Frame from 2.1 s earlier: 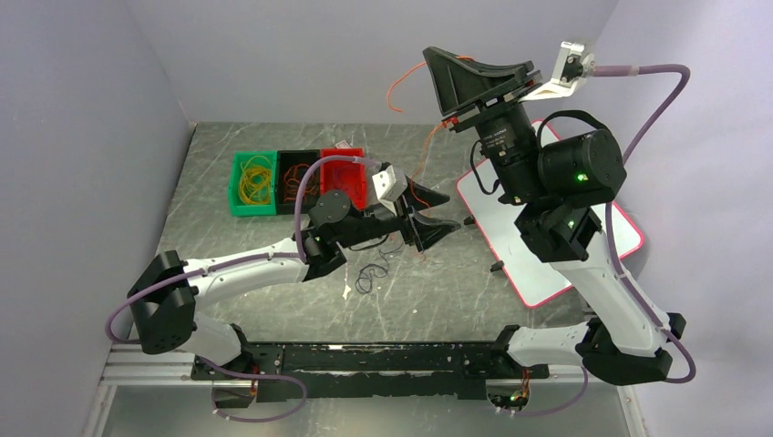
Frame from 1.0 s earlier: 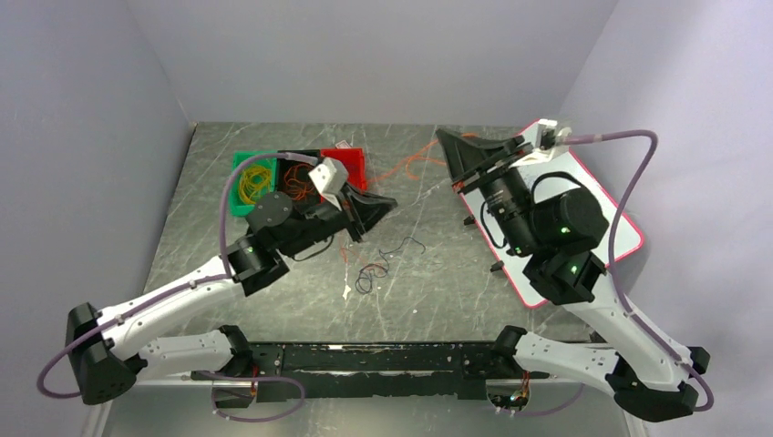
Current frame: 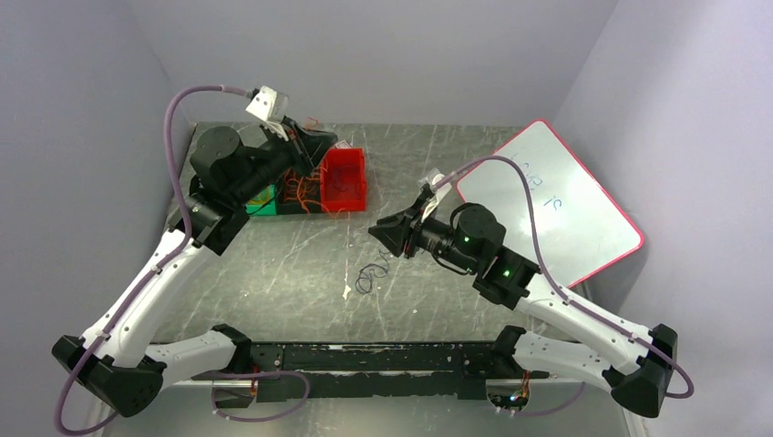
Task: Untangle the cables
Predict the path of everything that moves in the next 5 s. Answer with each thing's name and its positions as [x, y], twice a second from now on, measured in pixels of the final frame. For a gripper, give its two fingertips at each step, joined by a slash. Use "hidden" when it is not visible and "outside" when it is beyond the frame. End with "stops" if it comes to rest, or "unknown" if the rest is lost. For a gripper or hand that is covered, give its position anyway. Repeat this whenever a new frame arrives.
orange cable: [324, 180] [308, 168] [293, 163] [290, 163] [290, 165] [290, 170] [292, 169] [294, 169] [296, 175] [298, 180] [298, 184]
robot's left gripper: [334, 134]/[335, 134] [313, 120]/[313, 120] [291, 116]/[291, 116] [286, 117]/[287, 117] [287, 123]/[288, 123] [289, 131]/[289, 131] [291, 130]/[291, 130] [296, 118]/[296, 118] [299, 145]/[299, 145] [304, 168]/[304, 168] [311, 171]/[312, 171]
robot's right gripper: [370, 228]/[376, 221] [377, 238]/[384, 231] [382, 242]/[395, 231] [385, 243]/[398, 232] [384, 244]/[397, 234] [385, 245]/[398, 235] stops

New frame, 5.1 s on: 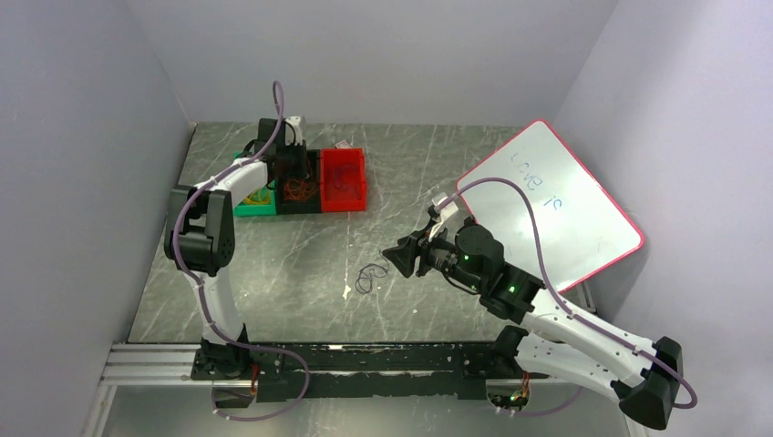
robot's left gripper: [309, 173]/[313, 173] [297, 156]/[310, 157] [274, 156]/[293, 157] [268, 175]/[284, 179] [272, 177]/[282, 180] [277, 178]/[278, 178] [299, 162]/[299, 162] [307, 174]/[307, 174] [308, 176]/[308, 177] [310, 186]/[310, 186] [305, 177]/[311, 178]

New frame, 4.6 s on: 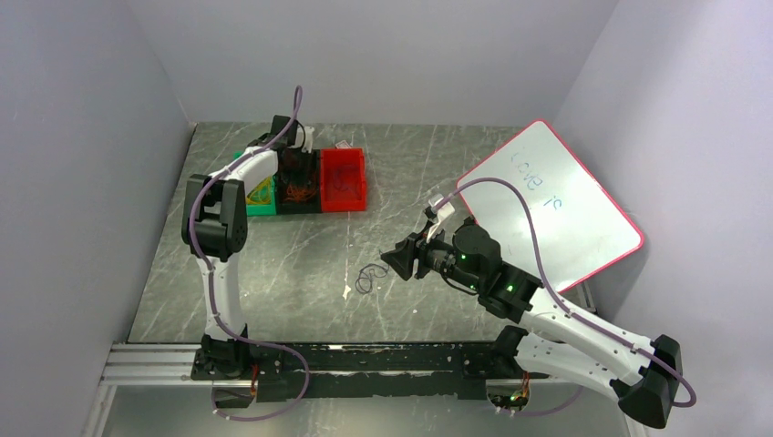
dark purple cable: [373, 274] [373, 274] [373, 274] [373, 274] [373, 274] [373, 272] [372, 271] [373, 253] [374, 223] [366, 213] [359, 210]
robot's left gripper: [309, 186]/[311, 186] [303, 170]/[309, 171] [298, 160]/[309, 162] [286, 156]/[297, 158] [279, 202]/[290, 204] [274, 215]/[285, 217] [274, 218]/[284, 219] [273, 218]/[283, 220] [276, 219]/[288, 221] [309, 220]/[317, 221] [339, 214]/[348, 215]
robot's right gripper: [382, 255]/[395, 245] [382, 255]/[394, 245] [381, 255]/[394, 246] [390, 257]/[405, 251] [380, 259]/[394, 254] [379, 257]/[388, 253] [385, 257]/[386, 257] [382, 224]/[382, 224] [381, 195]/[381, 195] [375, 182]/[375, 182] [371, 180]/[371, 180]

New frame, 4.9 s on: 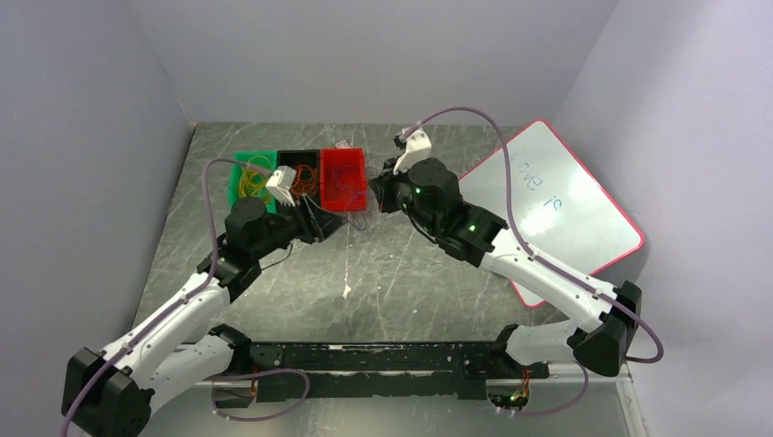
dark purple cable: [359, 210] [358, 210] [366, 208] [377, 206] [388, 203] [368, 204] [350, 179] [346, 168] [341, 171] [339, 178] [337, 182]
robot's left gripper: [337, 216]/[346, 217] [346, 210]/[352, 211] [348, 212]/[348, 212] [341, 213]/[344, 213] [336, 230]/[341, 230] [308, 223]/[316, 224] [274, 224]/[284, 223] stops
robot's right gripper: [371, 180]/[371, 180] [370, 183]/[370, 183] [379, 181]/[379, 181] [405, 178]/[405, 178] [414, 167]/[414, 167] [386, 163]/[386, 163] [372, 142]/[372, 142] [353, 119]/[353, 119] [344, 131]/[344, 131] [338, 155]/[338, 155] [341, 170]/[341, 170]

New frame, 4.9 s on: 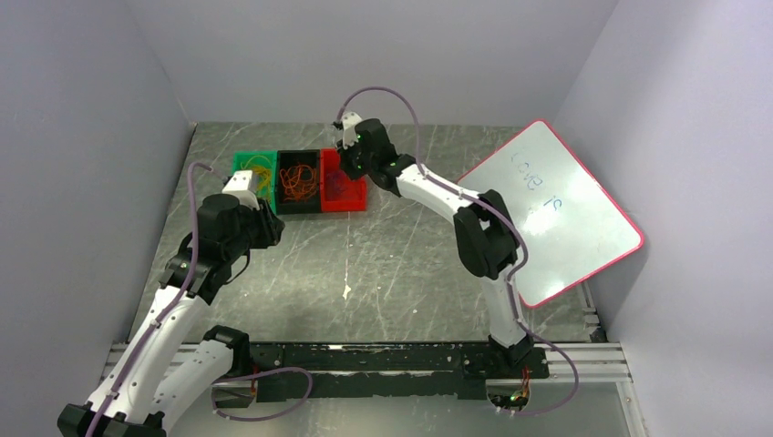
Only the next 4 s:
robot's left gripper: [271, 223]/[282, 222] [272, 223]/[283, 223] [272, 223]/[284, 223] [272, 223]/[285, 223] [272, 223]/[285, 223] [264, 221]/[284, 221] [261, 221]/[281, 220] [239, 226]/[272, 219] [232, 231]/[264, 221]
robot's right gripper: [340, 167]/[340, 167] [342, 176]/[342, 176] [341, 179]/[341, 179] [338, 176]/[343, 174] [337, 168]/[350, 162] [348, 161]/[375, 150] [394, 186]/[429, 174] [436, 229]/[471, 228] [451, 227]/[485, 237]

